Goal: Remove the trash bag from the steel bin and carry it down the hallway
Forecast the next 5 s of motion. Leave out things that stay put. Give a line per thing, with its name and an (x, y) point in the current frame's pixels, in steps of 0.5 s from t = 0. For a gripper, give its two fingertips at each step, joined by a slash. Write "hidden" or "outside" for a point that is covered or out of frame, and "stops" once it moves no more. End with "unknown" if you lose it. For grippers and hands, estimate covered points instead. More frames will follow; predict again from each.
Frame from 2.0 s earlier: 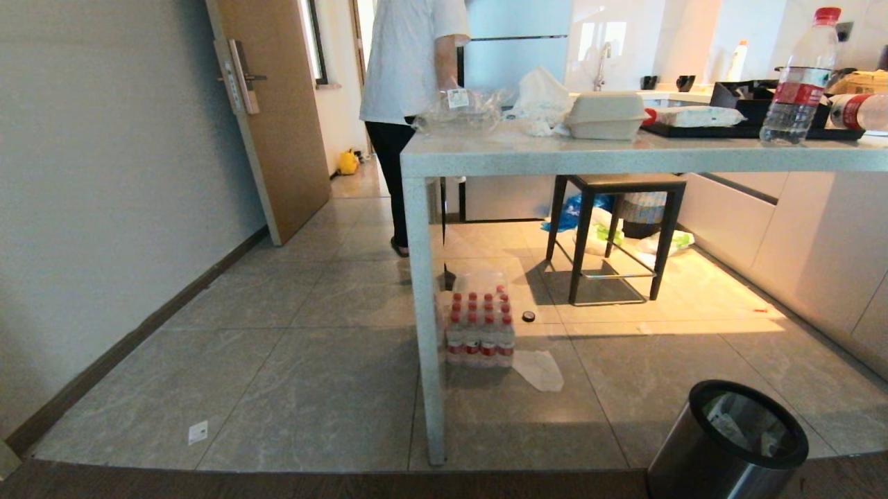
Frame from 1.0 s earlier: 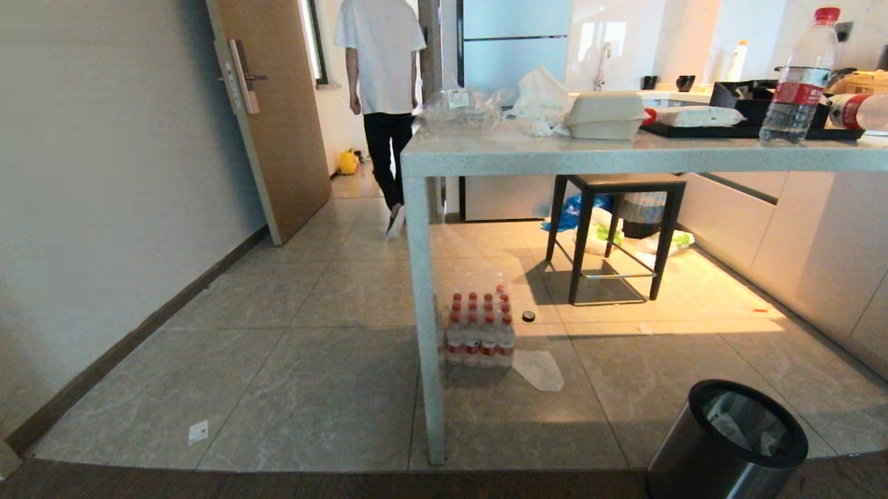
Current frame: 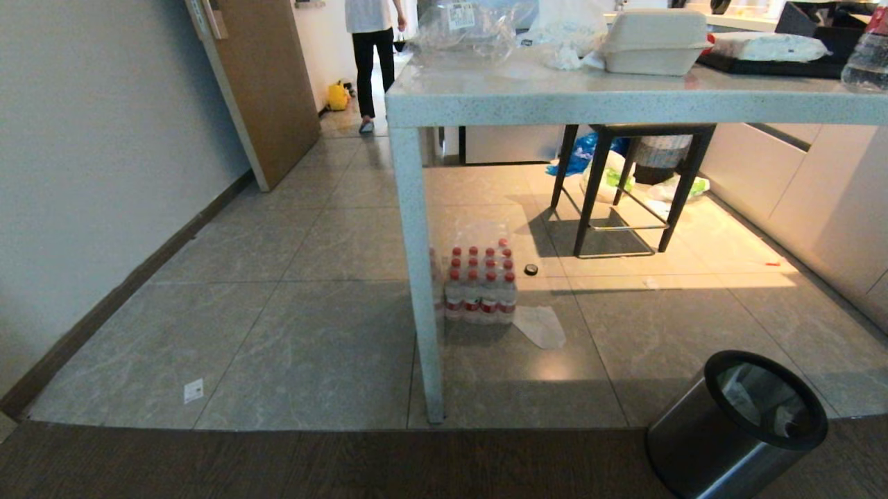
steel outer bin sleeve with black rim: (735, 427) (745, 412) (754, 396) (766, 380) (776, 369) stops
steel inner bin with black base: (734, 428) (743, 413) (751, 398) (763, 382) (773, 370) stops
white plastic trash bag: (762, 403) (776, 392) (791, 380) (810, 372) (828, 364) stops
robot's right gripper: outside outside outside outside outside outside outside outside (881, 376)/(883, 376) (806, 340)/(854, 343) (785, 342)/(849, 355)

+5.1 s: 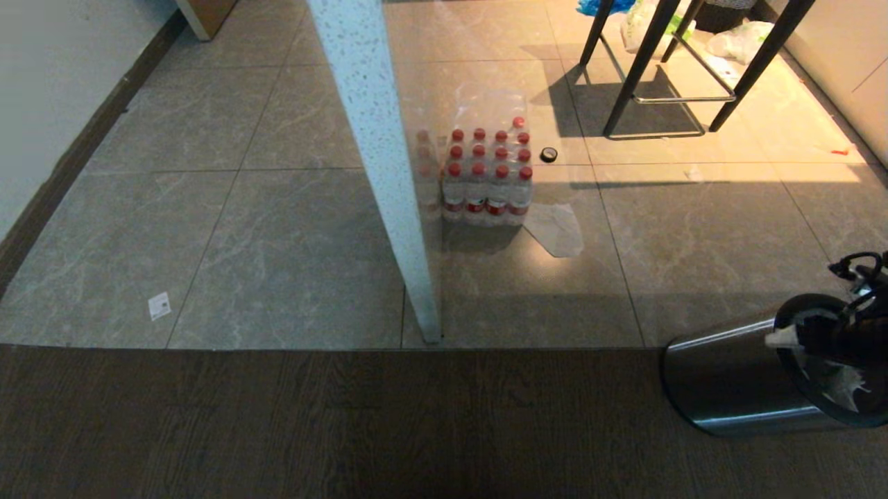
steel outer bin sleeve with black rim: (778, 366) (778, 366) (778, 366) (779, 366) (794, 370) (812, 367) (835, 358) (840, 353) (836, 358) (829, 371) (823, 374)
steel inner bin with black base: (776, 367) (776, 367) (776, 367) (776, 368) (788, 371) (799, 370) (813, 363) (813, 360) (814, 363) (818, 372) (818, 375)
white plastic trash bag: (832, 362) (832, 362) (832, 362) (834, 362) (853, 367) hidden hidden hidden hidden hidden (885, 367)
robot's right gripper: (771, 340)/(832, 354) (738, 340)/(793, 356) (730, 336)/(781, 352) (745, 343)/(769, 349) (770, 339)/(782, 342) (817, 345)/(830, 345) (866, 342)/(879, 340) (877, 337)/outside (869, 344)/(882, 342) (849, 370)/(859, 367) (833, 374)/(843, 372)

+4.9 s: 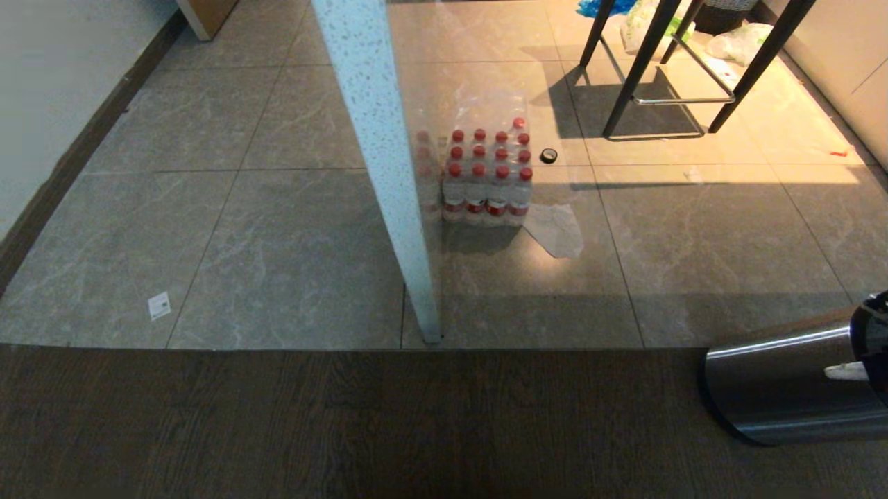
steel outer bin sleeve with black rim: (824, 374) (818, 373) (814, 373) (813, 373) (813, 373) (813, 373) (813, 373) (816, 371) (819, 370) (823, 365) (835, 349)
steel inner bin with black base: (819, 376) (815, 374) (811, 374) (810, 374) (810, 374) (810, 374) (811, 374) (812, 373) (814, 372) (816, 369) (814, 357)
robot's right gripper: (835, 375)/(845, 373) (825, 372)/(853, 366) (830, 342)/(868, 333) (819, 341)/(856, 331) (813, 343)/(851, 334) (801, 349)/(834, 343) (796, 351)/(826, 345) (791, 354)/(824, 348) (798, 353)/(814, 349) (810, 343)/(821, 340) (849, 330)/(859, 325)

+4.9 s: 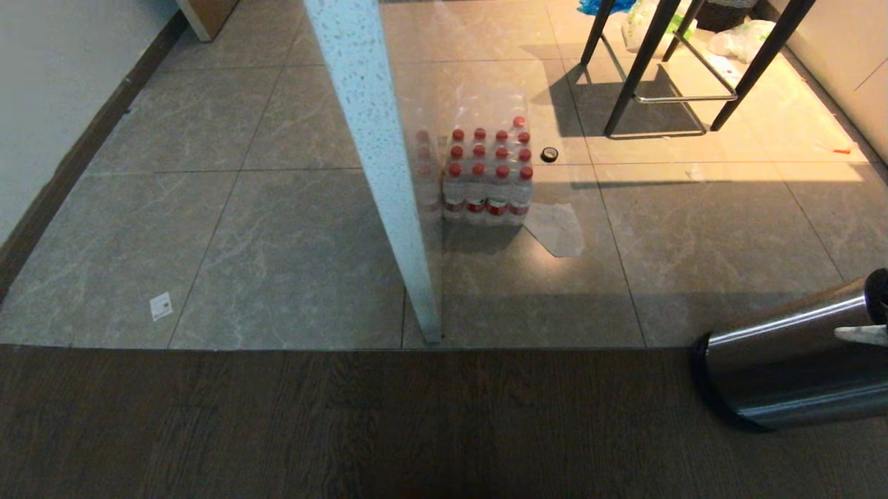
steel outer bin sleeve with black rim: (832, 351) (852, 339) (869, 326) (882, 314) (884, 311) (886, 309) (873, 308) (828, 308) (796, 299) (752, 285) (701, 270)
steel inner bin with black base: (814, 358) (812, 354) (804, 352) (796, 355) stops
robot's right gripper: (843, 331)/(853, 325) outside outside outside outside outside outside outside outside (782, 273)/(789, 267) (692, 255)/(700, 249)

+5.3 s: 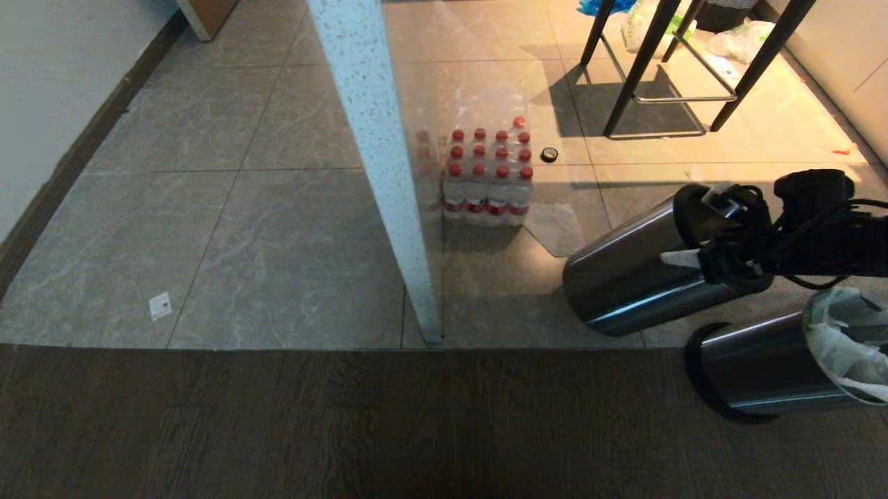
steel outer bin sleeve with black rim: (667, 259) (650, 260) (647, 260) (655, 264) stops
robot's right gripper: (668, 248)/(676, 243) (646, 248)/(653, 242) (641, 257)/(647, 252) (634, 262)/(654, 247) (679, 249)/(702, 237) (820, 285)/(821, 285) outside outside outside (881, 396)/outside (861, 384)/outside

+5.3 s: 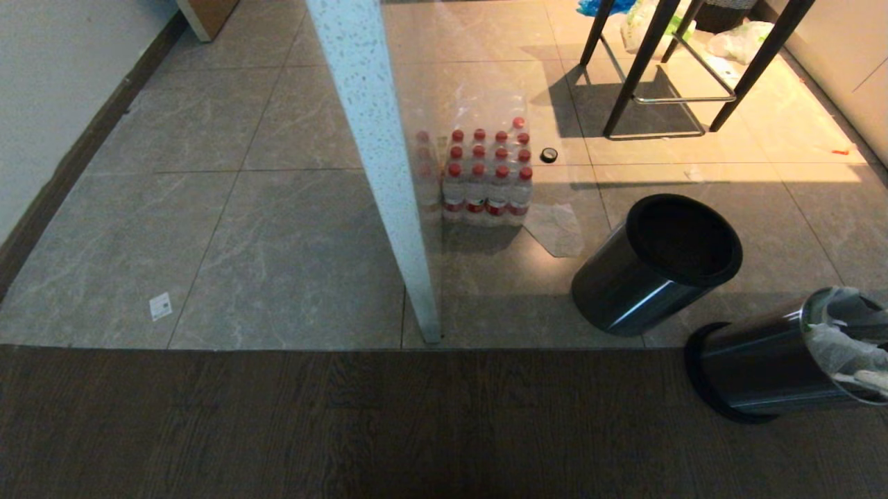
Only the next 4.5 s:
robot's right gripper: (857, 377)/(887, 391) (853, 371)/(881, 380) (875, 360)/outside outside outside outside (887, 415)/outside (875, 397)/outside (886, 404)/outside (873, 390)/outside

